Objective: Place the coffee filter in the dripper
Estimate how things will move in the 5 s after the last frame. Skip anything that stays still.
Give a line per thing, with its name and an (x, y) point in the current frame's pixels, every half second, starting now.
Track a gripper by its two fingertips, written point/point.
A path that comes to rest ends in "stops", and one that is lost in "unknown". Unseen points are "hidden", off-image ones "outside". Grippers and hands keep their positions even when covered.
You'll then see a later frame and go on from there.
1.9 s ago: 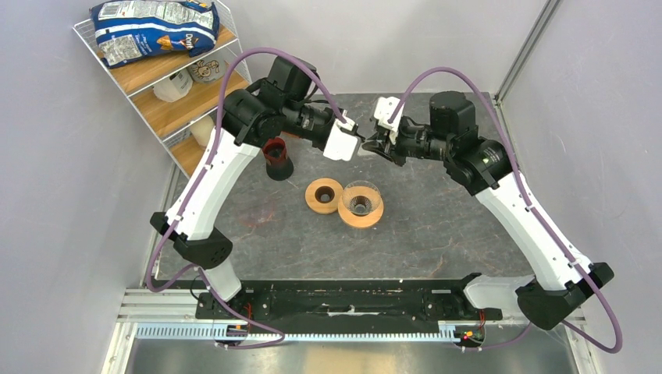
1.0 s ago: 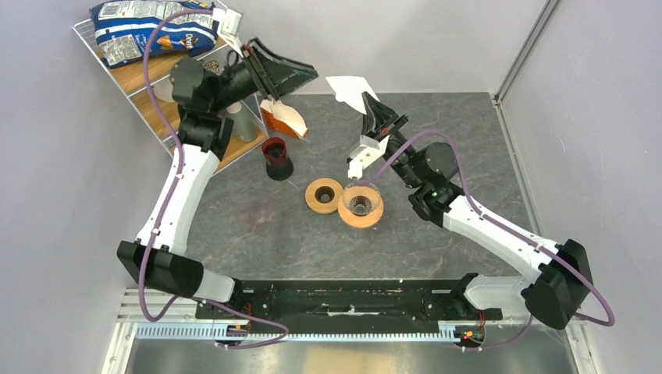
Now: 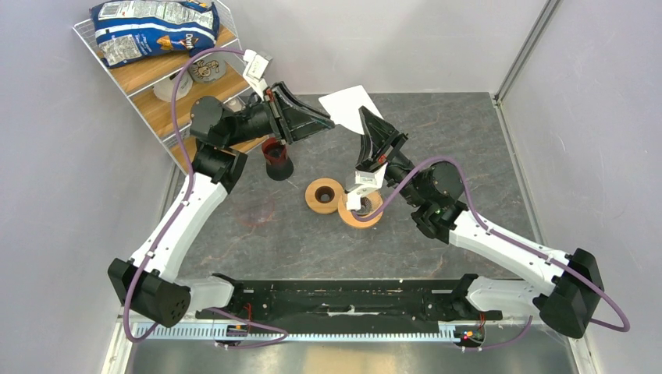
white paper coffee filter: (350, 108) (351, 109) (351, 111) (352, 113) (352, 114) (350, 115) (348, 116) (348, 117) (347, 120) stops
robot's left gripper: (334, 120)/(334, 123) (337, 121)/(337, 121) (336, 125)/(336, 125) (334, 131)/(334, 132) (327, 139)/(327, 141) (333, 132)/(333, 134) (334, 131)/(334, 134) (335, 130)/(335, 130) stops
robot's right gripper: (358, 108)/(358, 108) (358, 110)/(358, 110) (360, 112)/(360, 112) (361, 112)/(361, 112) (360, 113)/(360, 113) (358, 115)/(358, 115) (357, 116)/(357, 116) (357, 116)/(357, 116) (352, 122)/(352, 122) stops

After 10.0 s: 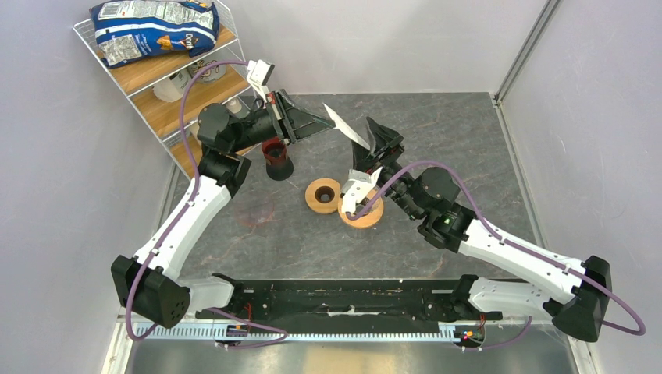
white paper coffee filter: (346, 127) (344, 129) (342, 130) (353, 161) (365, 195) (367, 194) (370, 202) stops
robot's left gripper: (334, 122)/(334, 122) (338, 119)/(338, 119) (340, 124)/(340, 124) (354, 157)/(354, 157) (361, 185)/(361, 185) stops
robot's right gripper: (352, 136)/(363, 119) (359, 163)/(380, 128) (347, 143)/(367, 120) (372, 164)/(388, 146) (377, 193)/(395, 176) (376, 196)/(392, 182) (374, 190)/(389, 179) (370, 190)/(384, 181) (373, 187)/(383, 180) (374, 186)/(380, 182) (378, 183)/(378, 183)

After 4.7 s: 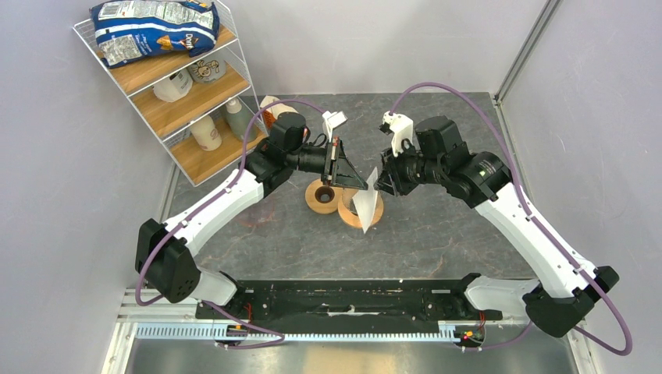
white paper coffee filter: (366, 201) (372, 200) (373, 198) (372, 198) (381, 167) (388, 126) (379, 121) (373, 122) (369, 124) (368, 131) (368, 137)
robot's left gripper: (367, 187)/(367, 187) (363, 184)/(364, 184) (354, 186)/(359, 187) (347, 173)/(352, 174) (347, 166)/(351, 166) (354, 132)/(358, 135) (369, 131)/(373, 129) (371, 128)/(373, 127) (371, 129)/(371, 129) stops
robot's right gripper: (376, 185)/(378, 183) (379, 183)/(379, 183) (394, 196)/(409, 198) (382, 201)/(390, 205) (391, 190)/(391, 190) (405, 135)/(405, 135) (393, 132)/(393, 132) (385, 136)/(385, 136) (383, 135)/(383, 135) (380, 137)/(380, 137) (376, 142)/(376, 142)

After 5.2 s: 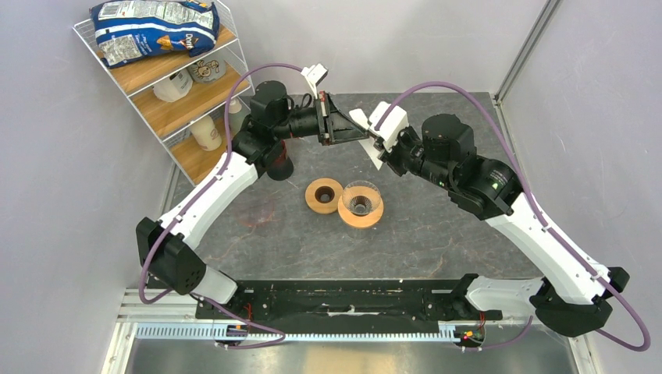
white paper coffee filter: (367, 138) (369, 138) (368, 139) (367, 143) (366, 147) (366, 143) (359, 154) (360, 160) (368, 177) stops
robot's left gripper: (368, 133)/(368, 133) (352, 140)/(356, 138) (361, 140)/(364, 138) (362, 138)/(365, 137) (365, 138)/(365, 138) (363, 144)/(363, 144) (359, 158)/(359, 158) (361, 164)/(361, 164) (360, 168)/(360, 168) stops
robot's right gripper: (376, 144)/(376, 144) (385, 147)/(385, 147) (381, 147)/(381, 147) (379, 149)/(379, 149) (376, 151)/(376, 151) (362, 162)/(382, 142) (365, 162)/(383, 145) (363, 168)/(378, 153) (373, 160)/(381, 152) (371, 169)/(380, 159) (369, 180)/(373, 176)

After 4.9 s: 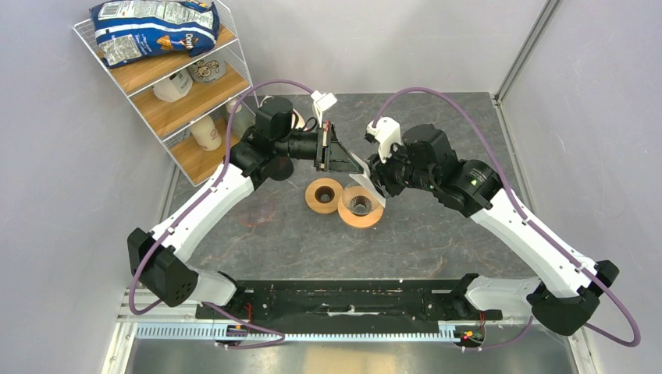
white paper coffee filter: (367, 179) (372, 166) (384, 142) (391, 130) (388, 126) (381, 122) (375, 120) (374, 123) (374, 131) (371, 138) (374, 142)
robot's left gripper: (363, 170)/(363, 170) (359, 174)/(361, 175) (325, 136)/(337, 142) (348, 115)/(363, 123) (372, 113)/(387, 120) (371, 115)/(385, 120) (375, 117)/(376, 117) (374, 120)/(374, 120) (374, 126)/(374, 126) (372, 131)/(372, 131) (374, 139)/(374, 139)
robot's right gripper: (368, 181)/(374, 175) (376, 164)/(376, 164) (387, 142)/(387, 142) (390, 131)/(390, 131) (384, 129)/(384, 129) (380, 125)/(380, 125) (381, 122)/(381, 122) (384, 127)/(391, 126) (382, 129)/(396, 126) (382, 134)/(390, 130) (387, 137)/(387, 137)

